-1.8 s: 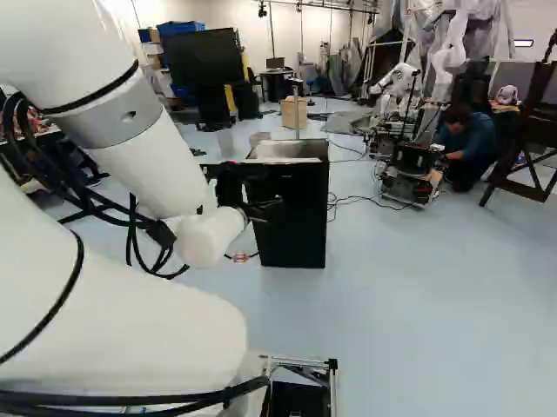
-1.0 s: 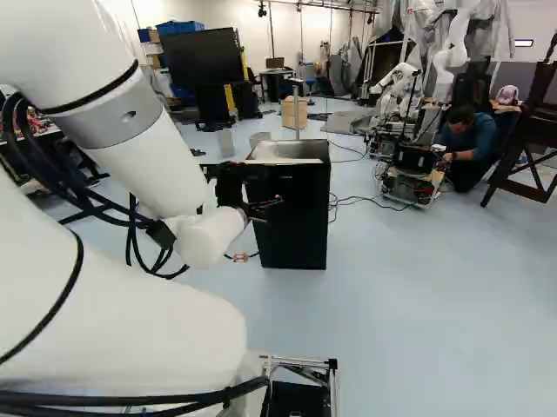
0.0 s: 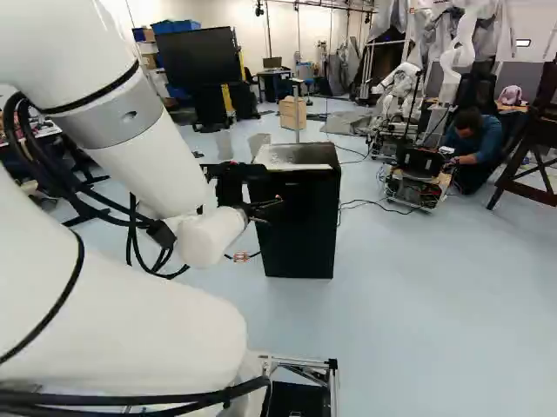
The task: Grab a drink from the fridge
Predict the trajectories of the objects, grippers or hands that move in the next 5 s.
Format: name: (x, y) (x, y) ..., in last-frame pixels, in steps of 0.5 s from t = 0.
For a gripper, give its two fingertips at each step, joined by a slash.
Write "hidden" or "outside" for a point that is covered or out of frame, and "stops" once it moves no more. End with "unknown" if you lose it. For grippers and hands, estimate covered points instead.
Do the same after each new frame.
black mini fridge door: (297, 226) (303, 230) (309, 234) (316, 238) stops
black gripper with orange fingertips: (281, 198)/(233, 195) (281, 198)/(233, 195) (281, 198)/(233, 195) (281, 198)/(233, 195) (281, 197)/(234, 193) (282, 193)/(238, 186) (279, 190)/(239, 182) (275, 187)/(239, 179) (274, 188)/(238, 179) (275, 190)/(238, 182) (277, 195)/(243, 186)

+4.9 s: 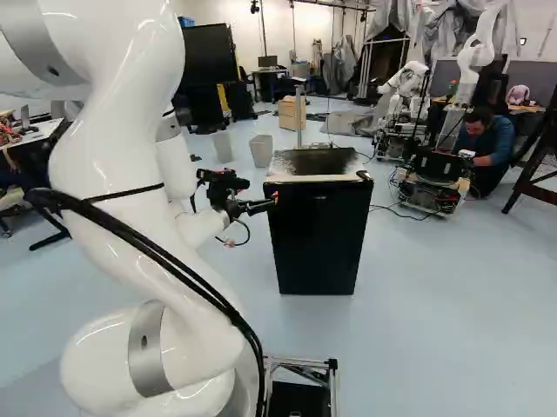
black gripper with orange fingertips: (277, 195)/(242, 185) (277, 198)/(247, 188) (277, 202)/(251, 191) (277, 205)/(254, 192) (273, 202)/(252, 188) (273, 201)/(253, 186) (274, 201)/(256, 183) (275, 200)/(258, 182) (277, 201)/(261, 183) (280, 203)/(264, 185) (282, 206)/(266, 187)

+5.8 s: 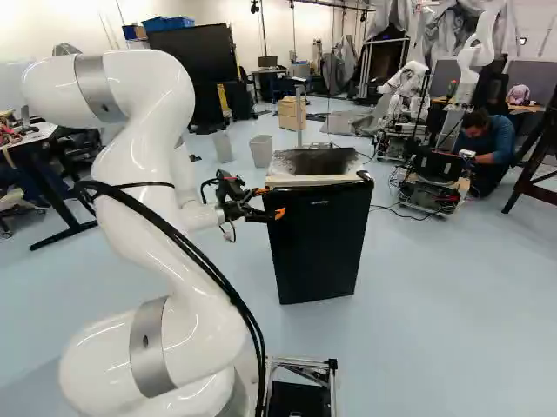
black mini fridge door: (318, 242) (319, 248) (319, 248) (319, 248) (321, 253) (324, 258) (328, 260) (332, 264) (340, 269) (348, 273) (357, 277)
black gripper with orange fingertips: (285, 209)/(269, 190) (286, 214)/(270, 196) (290, 220)/(271, 202) (292, 226)/(271, 208) (295, 231)/(272, 215) (301, 234)/(278, 218) (311, 238)/(288, 219) (323, 253)/(303, 227) (336, 268)/(321, 237) (351, 282)/(342, 244) (365, 295)/(362, 251)

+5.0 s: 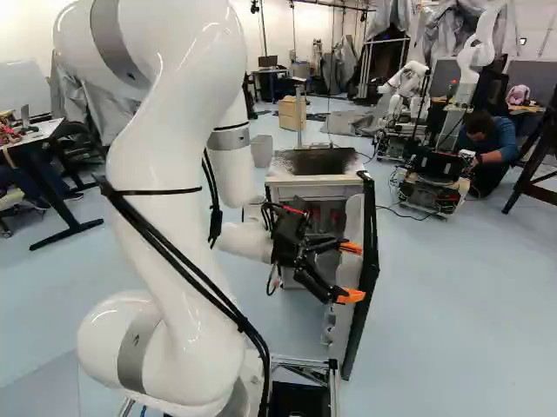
black mini fridge door: (357, 277) (372, 279) (388, 280) (397, 279) stops
black gripper with orange fingertips: (365, 295)/(362, 251) (383, 297)/(387, 252) (400, 298)/(410, 253) (418, 298)/(432, 253) (425, 296)/(433, 249) (420, 282)/(411, 237) (402, 263)/(381, 225) (375, 243)/(348, 215) (358, 231)/(325, 213) (339, 219)/(300, 211) (321, 217)/(281, 213)

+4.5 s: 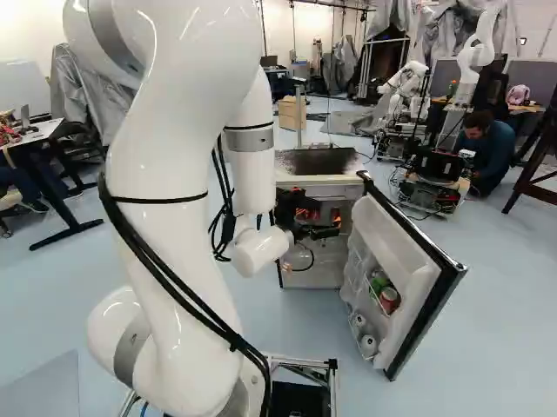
black gripper with orange fingertips: (339, 219)/(300, 211) (321, 217)/(281, 213) (311, 219)/(272, 216) (309, 224)/(270, 221) (310, 226)/(272, 223) (313, 226)/(277, 223) (318, 225)/(282, 223) (321, 224)/(286, 221) (325, 222)/(290, 219) stops

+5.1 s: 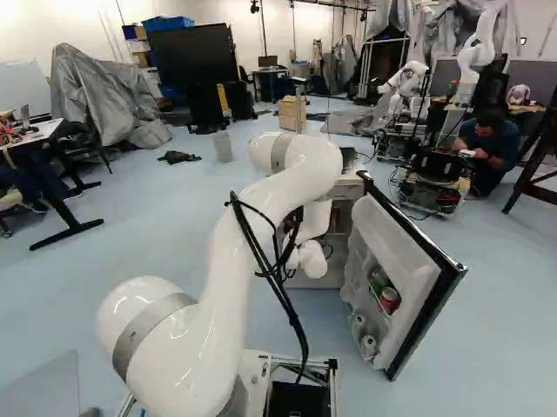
black gripper with orange fingertips: (326, 222)/(294, 220) (324, 221)/(293, 220) (322, 219)/(293, 219) (321, 218)/(293, 218) (320, 217)/(292, 217) (319, 217)/(291, 217) (318, 216)/(291, 216) (315, 216)/(295, 216) (311, 216)/(298, 216) stops

